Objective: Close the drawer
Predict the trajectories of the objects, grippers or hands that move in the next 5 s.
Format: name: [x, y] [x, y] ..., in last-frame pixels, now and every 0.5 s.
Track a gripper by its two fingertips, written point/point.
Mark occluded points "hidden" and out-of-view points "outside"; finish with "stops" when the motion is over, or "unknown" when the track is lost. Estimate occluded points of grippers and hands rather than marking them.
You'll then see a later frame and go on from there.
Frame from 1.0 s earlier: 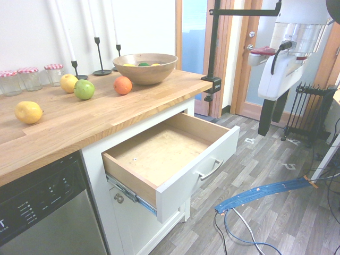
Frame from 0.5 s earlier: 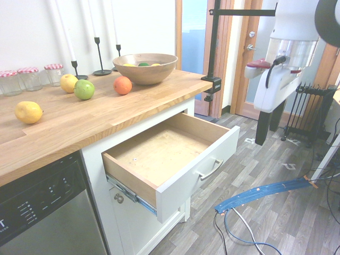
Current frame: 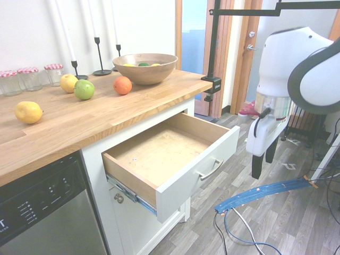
white wooden drawer: [172, 161] [172, 161] [172, 161] [172, 161] [172, 161] [170, 161] [167, 159] [161, 156] [153, 151] [148, 148] [146, 146]
robot gripper: [256, 177]/[269, 161] [248, 199]/[261, 183] [235, 202]/[249, 186] [235, 199]/[245, 189] [236, 197]/[241, 192] [229, 191]/[231, 189] [215, 184]/[217, 182] [199, 174]/[201, 172] [182, 163]/[184, 161] [169, 157]/[171, 156] [162, 155]/[164, 154]

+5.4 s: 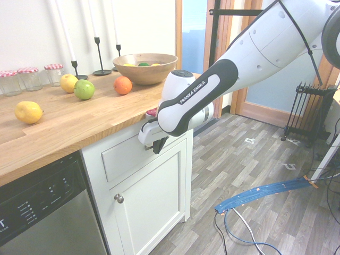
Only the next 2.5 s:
robot gripper: [156, 154]/[158, 152] [167, 159]/[169, 158] [202, 165]/[205, 164] [234, 144]/[236, 143] [263, 148]/[265, 147] [263, 149]/[266, 147]

